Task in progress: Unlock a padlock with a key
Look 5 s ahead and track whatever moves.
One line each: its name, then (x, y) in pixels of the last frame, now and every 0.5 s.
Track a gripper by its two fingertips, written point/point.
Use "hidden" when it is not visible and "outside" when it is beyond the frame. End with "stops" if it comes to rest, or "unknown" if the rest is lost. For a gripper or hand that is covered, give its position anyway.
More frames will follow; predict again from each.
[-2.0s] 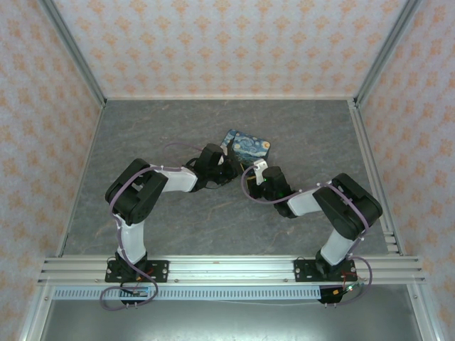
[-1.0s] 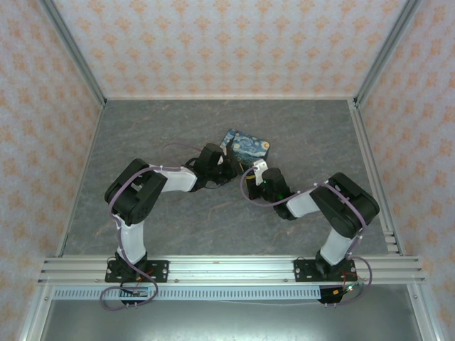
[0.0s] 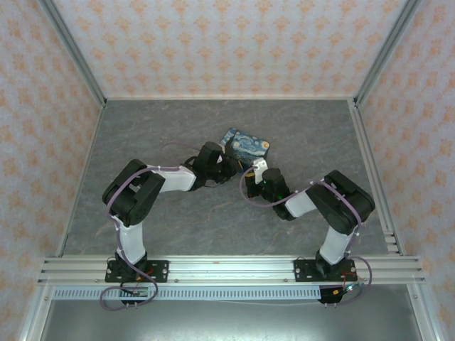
robot's left gripper: (240, 171)/(243, 169) (239, 169)/(242, 167) (238, 167)/(240, 165) (238, 166)/(241, 164) (239, 169)/(242, 167) (238, 180)/(246, 175) (226, 172)/(234, 165) (231, 172)/(236, 166) (236, 173)/(240, 168) (239, 171)/(241, 169) (238, 170)/(239, 168)

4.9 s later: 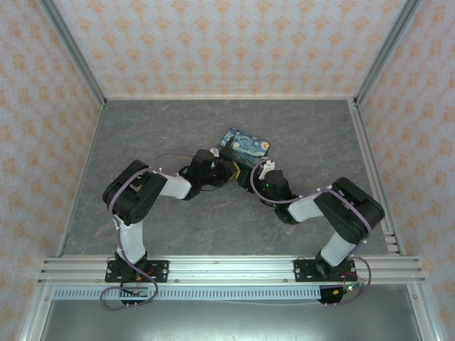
robot's right gripper: (236, 175)/(243, 174) (246, 175)/(256, 167) (245, 186)/(251, 173) (239, 186)/(243, 175) (239, 183)/(242, 173) (236, 180)/(239, 173) (237, 177)/(237, 177) (238, 177)/(238, 177) (240, 174)/(240, 174) (240, 174)/(241, 173) (248, 175)/(258, 167)

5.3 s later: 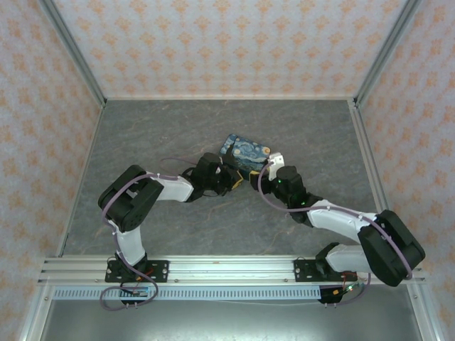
blue Starry Night tin box: (245, 157) (245, 158) (244, 158) (242, 158) (238, 160) (233, 164) (230, 166) stops
small teal padlock: (240, 175) (237, 175) (236, 178) (236, 178) (237, 182) (238, 186) (238, 188) (238, 188) (238, 187) (238, 185) (240, 181)
small silver key: hidden hidden (237, 186) (237, 186) (239, 190) (241, 193) (242, 194) hidden hidden hidden hidden
robot's left gripper: (241, 180)/(242, 179) (231, 187)/(239, 180) (207, 165)/(222, 156) (214, 148)/(229, 142) (214, 158)/(226, 153) (204, 174)/(216, 168) (202, 175)/(215, 168) stops
robot's right gripper: (250, 175)/(263, 167) (253, 172)/(269, 166) (258, 166)/(277, 164) (250, 158)/(267, 162) (244, 157)/(259, 159) (247, 154)/(264, 153) (248, 186)/(258, 184) (238, 187)/(244, 185) (236, 189)/(241, 187) (237, 191)/(238, 191) (241, 187)/(241, 187)

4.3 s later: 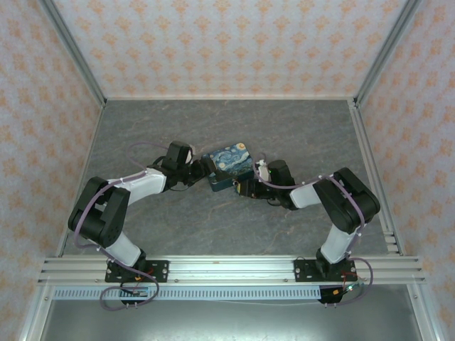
blue Starry Night tin box: (229, 166) (228, 165) (227, 164) (225, 163) (223, 162) (219, 160) stops
small teal padlock: (237, 187) (240, 183) (242, 179) (245, 170) (255, 169) (255, 188) (249, 202) (252, 204) stops
small silver key: hidden hidden (240, 185) (241, 178) (254, 176) (255, 195) (248, 210) stops
robot's left gripper: (202, 175)/(215, 168) (202, 175)/(214, 168) (203, 178)/(215, 172) (203, 178)/(216, 172) (199, 176)/(212, 170) (190, 172)/(205, 165) (178, 156)/(197, 149) (172, 160)/(192, 152) (147, 157)/(171, 149) (118, 165)/(147, 156) (125, 170)/(154, 166)
robot's right gripper: (236, 191)/(239, 190) (239, 189)/(239, 189) (242, 184)/(242, 184) (243, 174)/(243, 174) (255, 173)/(255, 173) (255, 191)/(256, 191) (249, 204)/(249, 204) (249, 203)/(254, 203) (264, 181)/(276, 181) (286, 167)/(313, 163) (296, 173)/(321, 169)

